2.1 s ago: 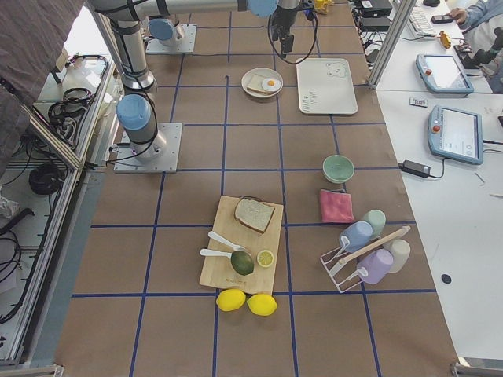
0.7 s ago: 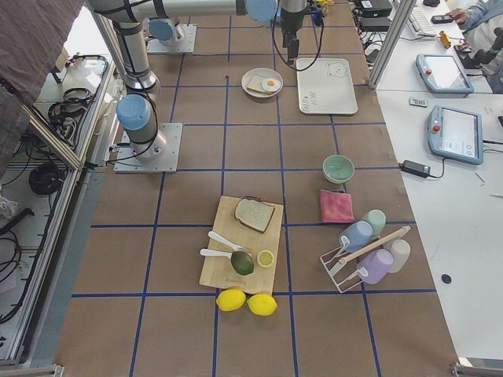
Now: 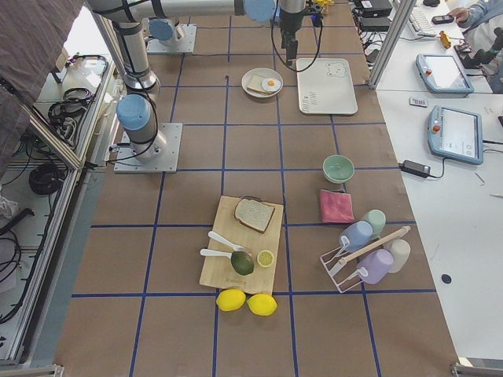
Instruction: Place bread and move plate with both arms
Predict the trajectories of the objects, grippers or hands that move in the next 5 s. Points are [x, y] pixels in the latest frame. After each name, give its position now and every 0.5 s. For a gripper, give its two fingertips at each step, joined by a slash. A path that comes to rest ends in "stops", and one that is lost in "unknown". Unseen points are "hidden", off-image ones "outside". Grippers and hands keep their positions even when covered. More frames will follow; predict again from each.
robot's right gripper: [284, 49]/[289, 65] [284, 50]/[289, 66] [285, 50]/[289, 66] [289, 76]/[290, 93] [279, 137]/[277, 153] [267, 180]/[264, 195] [260, 196]/[258, 208] [259, 200]/[256, 209] [258, 201]/[256, 209] stops

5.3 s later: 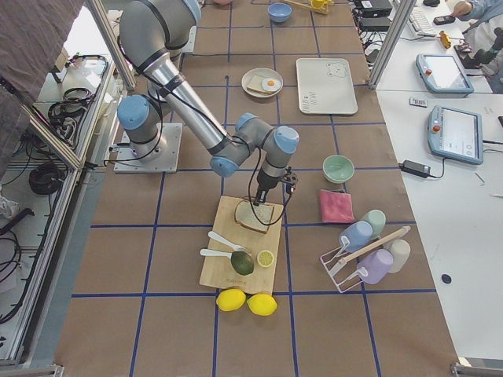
brown-crusted bread slice: [254, 216] [260, 197] [266, 178] [263, 142] [260, 105] [258, 74] [259, 76] [261, 78] stops
robot's right gripper: [256, 205]/[256, 205] [259, 195]/[259, 195] [266, 166]/[266, 167] [268, 111]/[268, 112] [260, 75]/[260, 75] [259, 61]/[259, 61] [260, 65]/[260, 65] [262, 67]/[261, 67] [266, 67]/[262, 71] [278, 59]/[272, 71] [283, 68]/[284, 82]

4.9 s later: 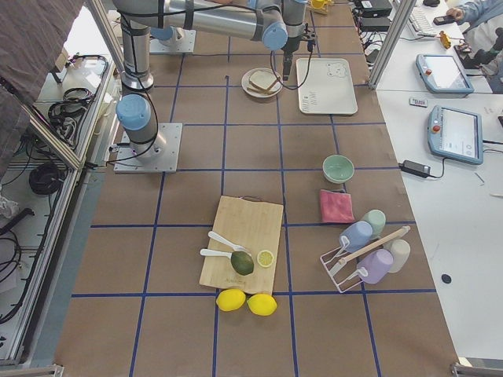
brown-crusted bread slice: [264, 80] [264, 80] [264, 80] [264, 80] [264, 80] [265, 80] [266, 80] [268, 79] [274, 73] [280, 68] [294, 70]
round cream plate: [262, 82] [262, 82] [262, 82] [262, 82] [262, 82] [262, 82] [264, 82] [267, 81] [273, 76] [279, 71] [293, 72]
pale bread slice: [259, 84] [259, 84] [259, 84] [259, 84] [259, 84] [259, 84] [262, 84] [264, 83] [270, 78] [277, 73] [290, 74]
robot's left gripper: outside outside/[272, 9] [278, 23]/[277, 33] [279, 47]/[276, 54] [278, 63]/[274, 69] [275, 71]/[271, 77] [273, 75]/[273, 76] [276, 70]/[275, 70] [278, 63]/[278, 63] [282, 57]/[282, 57] [300, 50]/[300, 50]
robot's right gripper: [286, 66]/[284, 80] [277, 62]/[279, 77] [280, 55]/[283, 70] [280, 58]/[283, 72] [280, 57]/[283, 72] [284, 53]/[288, 68] [288, 54]/[292, 68] [283, 51]/[287, 66] stops

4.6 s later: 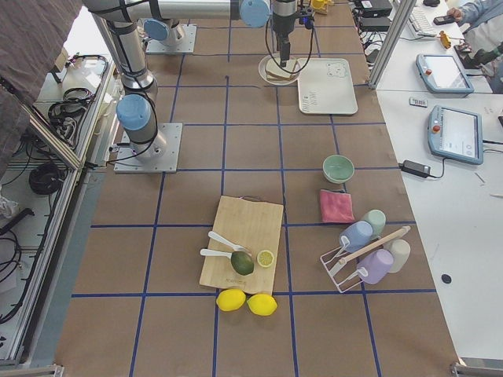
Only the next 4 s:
brown-crusted bread slice: [281, 68] [296, 70] [311, 72] [323, 75] [322, 76] stops
round cream plate: [280, 70] [295, 72] [309, 75] [322, 77] stops
pale bread slice: [277, 72] [293, 75] [308, 77] [321, 80] [320, 81] stops
robot's left gripper: [284, 56]/[284, 56] [303, 49]/[303, 50] [320, 54]/[320, 54] [323, 62]/[323, 62] [323, 59]/[324, 62] [314, 34]/[315, 41] [293, 3]/[294, 11] outside/[270, 5] outside/[263, 4]

